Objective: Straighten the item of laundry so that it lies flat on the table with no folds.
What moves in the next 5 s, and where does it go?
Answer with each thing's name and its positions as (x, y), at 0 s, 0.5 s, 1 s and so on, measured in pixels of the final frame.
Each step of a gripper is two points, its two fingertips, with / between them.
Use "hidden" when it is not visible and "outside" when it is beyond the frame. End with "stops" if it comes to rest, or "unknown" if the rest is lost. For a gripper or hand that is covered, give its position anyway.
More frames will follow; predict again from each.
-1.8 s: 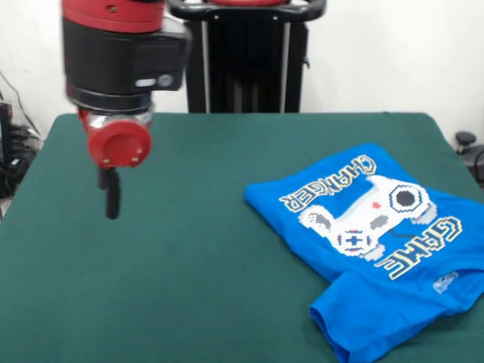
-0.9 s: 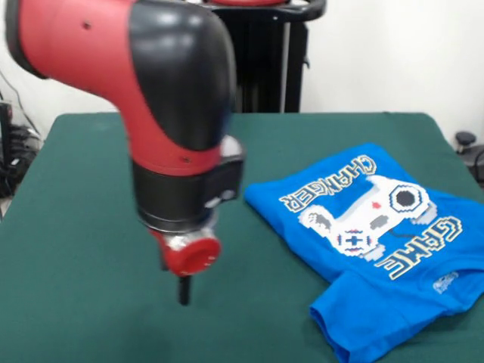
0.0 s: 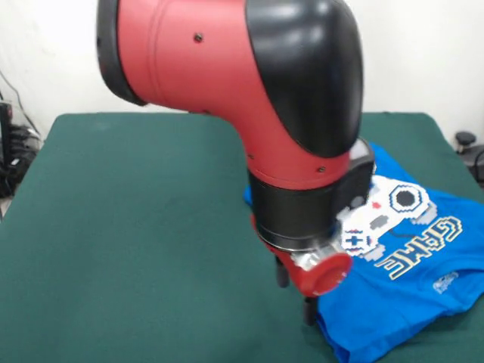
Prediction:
blue printed T-shirt: (380, 248) (380, 248) (380, 248) (380, 248) (380, 248) (378, 248) (369, 249) (343, 252) (294, 258) (243, 262) (224, 262)
gripper: (303, 321)/(284, 292) (350, 329)/(333, 299) (348, 339)/(331, 309) (332, 345)/(317, 316) (325, 330)/(325, 330) (324, 329)/(324, 329) (280, 310)/(280, 310) (216, 283)/(216, 283) (147, 273)/(147, 273) (75, 255)/(75, 255) (37, 251)/(39, 226)

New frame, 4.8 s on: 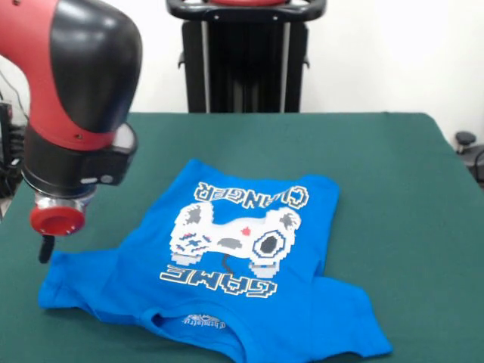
gripper: (43, 258)/(44, 233) (47, 251)/(50, 225) (81, 252)/(83, 227) (130, 250)/(128, 224) (153, 249)/(149, 223) (177, 218)/(174, 194) (213, 192)/(209, 170) (240, 213)/(235, 192) (273, 218)/(265, 197) (294, 207)/(285, 187) (283, 214)/(274, 195)

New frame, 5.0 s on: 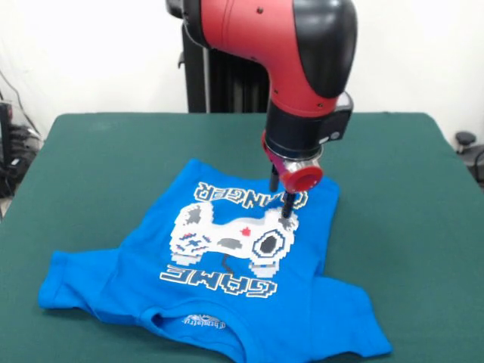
gripper: (283, 214)/(274, 195) (268, 198)/(260, 179) (262, 181)/(255, 163) (254, 185)/(248, 166) (246, 187)/(240, 168) (231, 188)/(227, 169) (198, 176)/(197, 158) (187, 161)/(187, 143) (198, 166)/(197, 148) (203, 186)/(200, 169) (206, 188)/(200, 172)

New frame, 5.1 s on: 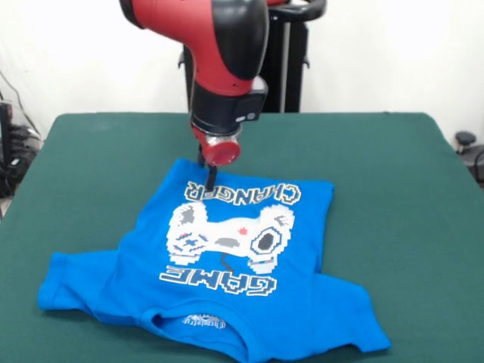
gripper: (207, 187)/(201, 171) (202, 150)/(198, 133) (185, 110)/(185, 91) (162, 149)/(162, 133) (153, 178)/(153, 163) (179, 200)/(177, 185) (201, 223)/(195, 206) (200, 220)/(195, 203) (169, 185)/(169, 167) (159, 180)/(161, 161) (195, 175)/(193, 157)

